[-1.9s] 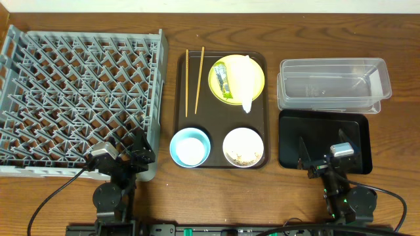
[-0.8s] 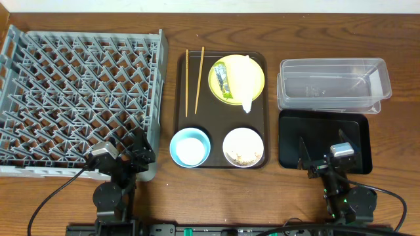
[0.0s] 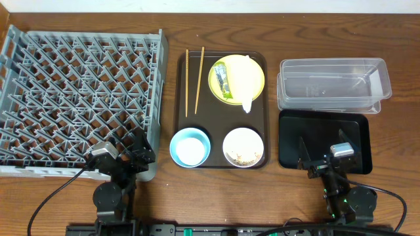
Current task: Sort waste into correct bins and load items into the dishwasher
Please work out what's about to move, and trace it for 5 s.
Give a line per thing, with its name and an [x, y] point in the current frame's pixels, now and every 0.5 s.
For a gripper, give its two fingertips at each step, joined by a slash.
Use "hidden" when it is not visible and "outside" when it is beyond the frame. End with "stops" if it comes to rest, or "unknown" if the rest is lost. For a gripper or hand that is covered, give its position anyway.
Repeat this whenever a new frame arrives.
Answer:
robot's left gripper: [114, 139]/[140, 131] [114, 139]/[140, 131] [114, 139]/[140, 131] [114, 139]/[140, 131] [113, 139]/[140, 130] [112, 136]/[139, 128] [105, 124]/[134, 114] [108, 105]/[140, 92] [114, 110]/[145, 97] stops
robot's right gripper: [301, 138]/[337, 131] [301, 138]/[337, 131] [301, 138]/[337, 131] [301, 138]/[337, 131] [301, 138]/[338, 131] [292, 142]/[326, 130] [291, 129]/[324, 115] [288, 75]/[317, 64] [267, 80]/[293, 75] [229, 68]/[257, 62] [239, 80]/[253, 78]

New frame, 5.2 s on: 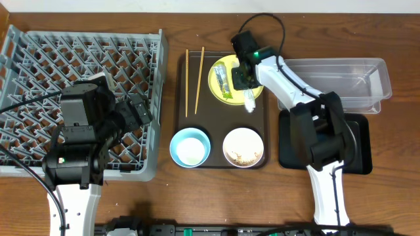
white napkin: [247, 85] [272, 85] [298, 86] [318, 88] stops
green snack wrapper: [223, 81] [223, 81] [223, 81] [223, 81] [223, 81] [223, 81] [223, 81] [223, 81] [223, 81] [226, 81] [262, 74]
robot's right gripper: [245, 83]/[245, 83] [268, 51]/[268, 51] [323, 75]/[323, 75] [319, 72]/[323, 79] [275, 35]/[289, 39] [227, 61]/[245, 58] [215, 66]/[229, 62] [210, 69]/[225, 66] [216, 77]/[228, 73] [229, 83]/[229, 83] [254, 62]/[254, 62]

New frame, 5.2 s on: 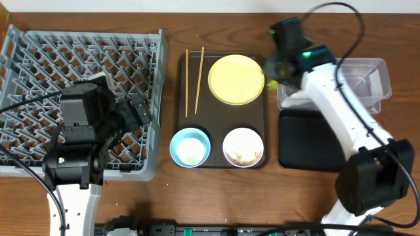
green snack wrapper: [276, 71] [315, 79] [325, 84] stops
robot's right gripper: [281, 72]/[281, 72] [313, 81]/[313, 81] [324, 70]/[335, 80] [328, 75]/[337, 82] [326, 79]/[335, 84] [324, 81]/[333, 86] [323, 82]/[334, 88] stops

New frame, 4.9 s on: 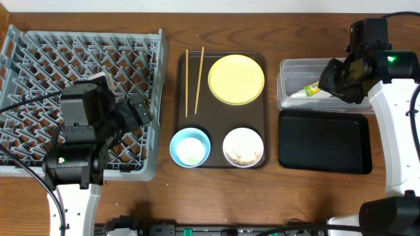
robot's left gripper: [114, 111]/[146, 99] [114, 111]/[146, 99] [114, 111]/[146, 99] [114, 111]/[146, 99] [114, 111]/[146, 99] [114, 111]/[146, 99] [114, 111]/[146, 98] [125, 114]/[155, 102] [128, 125]/[157, 114] [100, 141]/[132, 122] [94, 144]/[127, 124]
robot's right gripper: [322, 83]/[335, 90] [322, 84]/[335, 91] [322, 87]/[335, 93] [322, 88]/[335, 94] [322, 89]/[335, 96] [322, 89]/[335, 96] [312, 89]/[326, 94] [262, 82]/[274, 81] [223, 112]/[231, 109] [196, 142]/[204, 136] [201, 144]/[201, 143]

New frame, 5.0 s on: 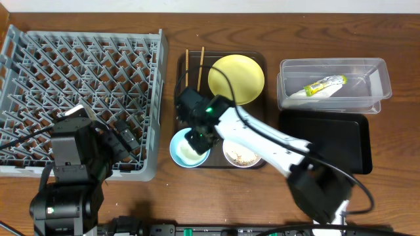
white cup: [190, 151] [199, 120] [203, 103] [195, 108] [189, 111] [174, 109] [105, 127] [65, 148] [64, 146] [68, 149] [73, 153]
robot's left gripper: [94, 144]/[127, 124] [124, 119]/[154, 107] [174, 109]/[190, 112] [186, 110]/[192, 116] [188, 112]/[191, 119] [178, 107]/[187, 108] [88, 149]/[102, 128] [62, 161]/[72, 137] [62, 159]/[72, 136] [64, 161]/[74, 138] [61, 163]/[74, 132]
robot's right gripper: [201, 144]/[201, 143] [222, 97]/[222, 97] [209, 94]/[209, 94] [200, 99]/[200, 99] [189, 101]/[189, 101] [196, 100]/[200, 89] [221, 109]/[232, 101] [221, 112]/[233, 104] stops

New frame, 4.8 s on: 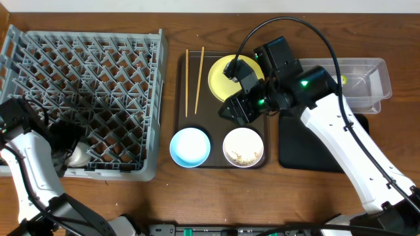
robot's left gripper: [66, 166]/[78, 137] [71, 127]/[91, 101] [133, 119]/[164, 116] [135, 119]/[168, 118] stops
robot's right gripper: [220, 113]/[233, 104] [228, 104]/[241, 99] [241, 109]/[255, 108] [242, 121]/[254, 120] [236, 124]/[248, 122] [248, 139]/[259, 137] [245, 134]/[256, 131] [227, 139]/[239, 135] [222, 143]/[237, 139] [220, 144]/[235, 140] [218, 149]/[231, 144]

